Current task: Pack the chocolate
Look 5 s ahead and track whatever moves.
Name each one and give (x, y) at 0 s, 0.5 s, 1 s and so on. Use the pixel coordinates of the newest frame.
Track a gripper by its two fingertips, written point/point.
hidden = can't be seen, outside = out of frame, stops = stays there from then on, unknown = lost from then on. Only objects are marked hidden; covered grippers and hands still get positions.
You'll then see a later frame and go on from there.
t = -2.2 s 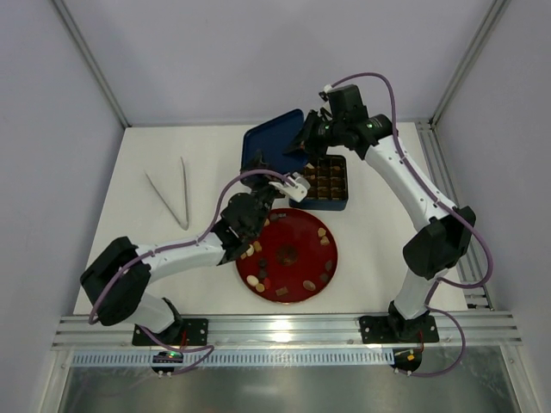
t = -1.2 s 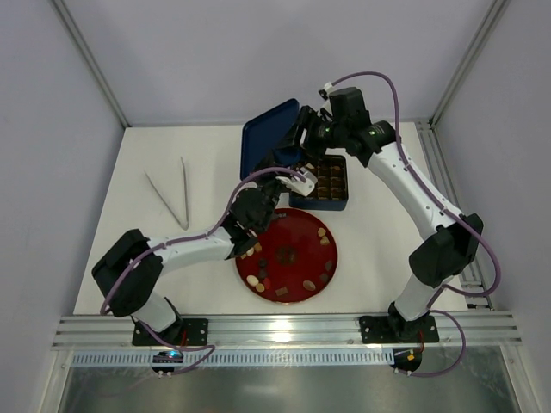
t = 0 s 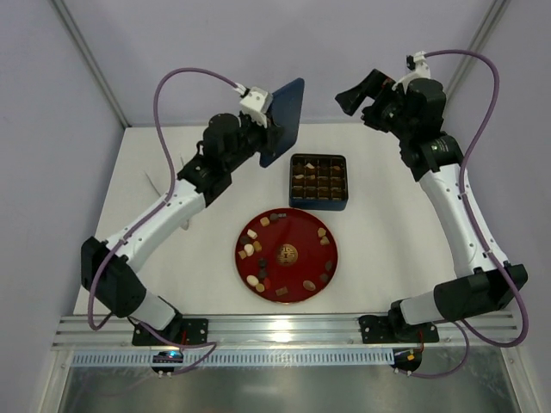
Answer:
blue tin lid: (282, 122) (308, 144) (316, 156) (316, 164) (315, 171) (310, 174) (306, 174) (303, 174) (297, 175) stops
blue chocolate tin: (319, 182) (319, 182) (319, 182) (319, 182) (319, 182) (319, 182) (319, 182) (317, 183) (311, 184) (308, 184) (307, 184)
robot's left gripper: (285, 128)/(286, 129) (306, 144)/(307, 144) (310, 151)/(310, 150) (309, 161)/(310, 160) (309, 167)/(309, 164) (303, 172)/(305, 165) (299, 176)/(303, 168) (296, 177)/(302, 168) (288, 176)/(295, 166) (279, 175)/(286, 164) (274, 178)/(281, 169)
robot's right gripper: (338, 97)/(363, 109) (344, 141)/(368, 151) (338, 158)/(361, 169) (333, 162)/(354, 173) (331, 163)/(352, 174) (331, 163)/(351, 174) (330, 164)/(349, 175) (329, 165)/(349, 176) (324, 167)/(343, 178) (320, 168)/(339, 179) (319, 170)/(337, 181)

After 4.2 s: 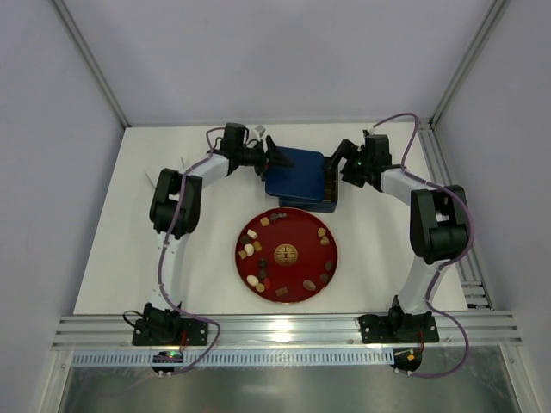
robot's left gripper: (286, 176)/(293, 166) (276, 176)/(283, 166) (274, 174)/(282, 165) (273, 182)/(282, 175) (273, 177)/(282, 172) (275, 182)/(285, 178) stops
robot's right gripper: (323, 167)/(341, 178) (320, 168)/(338, 179) (318, 173)/(335, 183) (316, 173)/(334, 183) (315, 172)/(333, 182) (315, 172)/(331, 182) (315, 174)/(331, 183) (316, 176)/(331, 184) (315, 178)/(331, 186) (318, 181)/(331, 188) (319, 187)/(329, 191)

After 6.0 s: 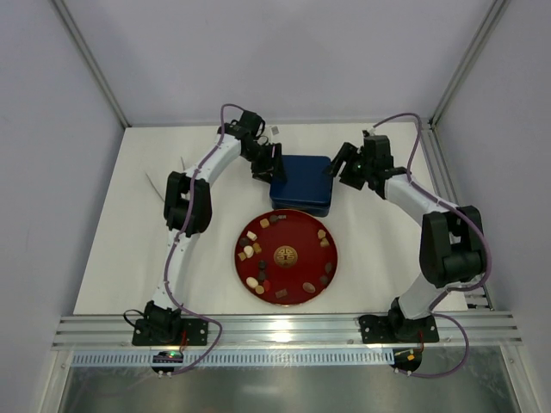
robot's right gripper: (324, 172)/(339, 180) (321, 156)/(339, 167) (320, 154)/(339, 164) (316, 157)/(333, 167) (317, 157)/(334, 168) (318, 160)/(336, 171) (323, 163)/(342, 175) (323, 164)/(342, 178) (322, 165)/(339, 179) (324, 167)/(335, 177) (327, 168)/(333, 174)

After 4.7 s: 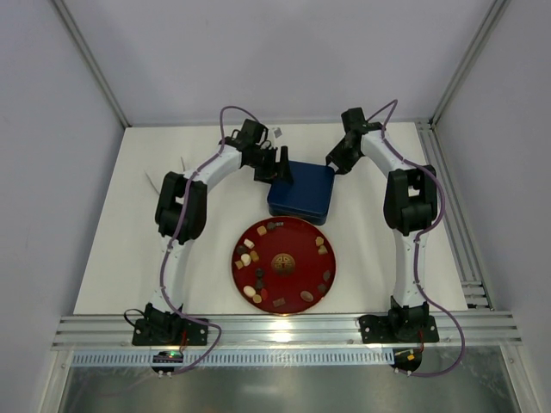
robot's left gripper: (276, 184)/(293, 183) (275, 183)/(292, 183) (271, 184)/(291, 184) (270, 185)/(293, 186) (270, 186)/(293, 187) (271, 184)/(294, 187) (271, 184)/(294, 186) (270, 185)/(294, 185) (267, 181)/(290, 179) (273, 175)/(292, 170) (275, 174)/(292, 169)
robot's right gripper: (327, 168)/(334, 174) (324, 167)/(333, 175) (318, 164)/(331, 175) (314, 160)/(329, 173) (314, 159)/(331, 174) (316, 164)/(332, 178) stops

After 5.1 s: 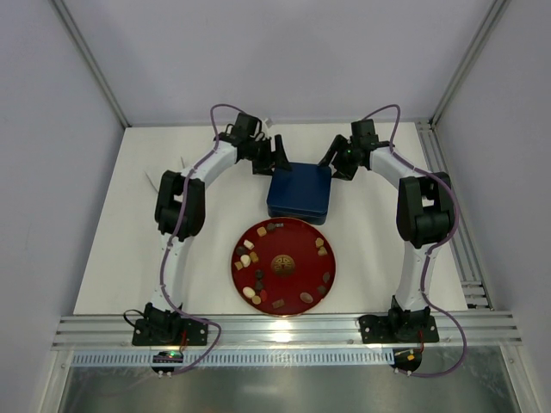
robot's left gripper: (275, 175)/(292, 170) (275, 171)/(290, 166) (273, 171)/(290, 166) (263, 181)/(281, 177) (262, 196)/(280, 193) (266, 199)/(280, 196) (268, 206)/(281, 203) (267, 207)/(282, 203) (268, 203)/(283, 200) (268, 202)/(283, 198) (264, 200)/(279, 197)
robot's right gripper: (318, 167)/(332, 176) (319, 168)/(332, 176) (319, 168)/(332, 177) (318, 168)/(334, 178) (318, 169)/(335, 180) (317, 174)/(334, 183) (313, 182)/(331, 191) (317, 180)/(333, 188) (323, 172)/(330, 177) (324, 169)/(328, 171) (321, 171)/(325, 173)

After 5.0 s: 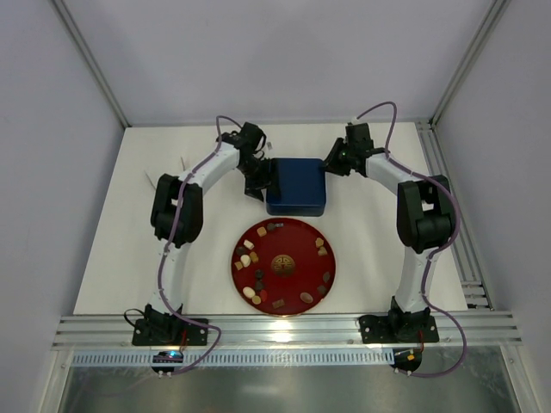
robot's left gripper: (265, 200)/(280, 197) (260, 198)/(276, 196) (261, 200)/(277, 197) (261, 200)/(277, 197) (261, 200)/(277, 197) (260, 201)/(277, 198) (257, 202)/(274, 199) (256, 200)/(273, 198) (254, 191)/(273, 190) (256, 181)/(273, 178) (258, 179)/(274, 175)
robot's right gripper: (321, 170)/(325, 172) (314, 185)/(326, 189) (317, 189)/(331, 194) (320, 204)/(332, 207) (317, 205)/(324, 207) (322, 182)/(335, 187) (321, 171)/(332, 175) (322, 171)/(332, 174) (321, 171)/(333, 173) (320, 170)/(332, 171) (316, 165)/(328, 165)

